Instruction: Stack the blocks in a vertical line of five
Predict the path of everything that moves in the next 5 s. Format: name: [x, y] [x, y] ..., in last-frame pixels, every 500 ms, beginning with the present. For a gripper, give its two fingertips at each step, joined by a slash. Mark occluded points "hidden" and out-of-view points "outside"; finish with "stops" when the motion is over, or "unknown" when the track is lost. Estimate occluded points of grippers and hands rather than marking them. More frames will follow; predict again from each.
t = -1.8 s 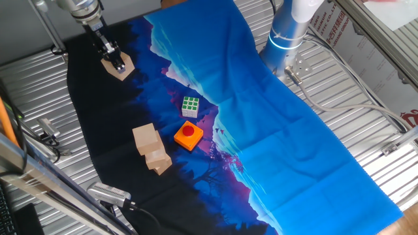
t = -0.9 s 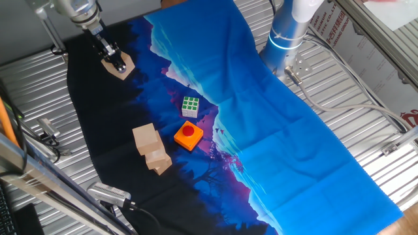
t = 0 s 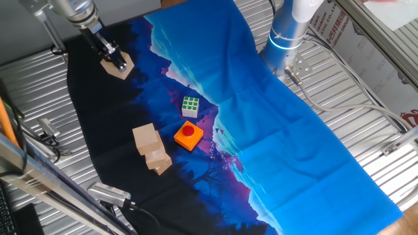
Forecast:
wooden block: [118, 64] [119, 63] [116, 63] [124, 78] [127, 93] [134, 102] [137, 111] [139, 119] stops
gripper: [122, 70]/[109, 58] [123, 67]/[110, 55] [120, 71]/[108, 56] [126, 90]/[118, 72] [129, 105]/[123, 85] [136, 113]/[132, 93] [136, 124]/[132, 103] [140, 129]/[136, 109] [138, 130]/[135, 109] [141, 128]/[136, 108] [143, 128]/[132, 109]

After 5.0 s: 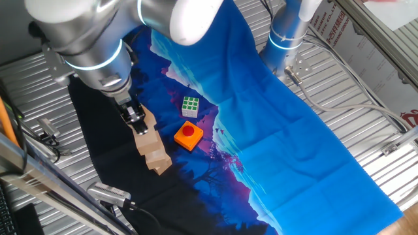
gripper: [142, 128]/[132, 109] [146, 126]/[129, 111] [149, 132]/[131, 119] [148, 134]/[132, 118] [148, 135]/[133, 119] [148, 135]/[133, 119] [148, 135]/[133, 120] [150, 137]/[130, 116] [151, 133]/[128, 110] [146, 118]/[127, 100] [148, 94]/[140, 88]

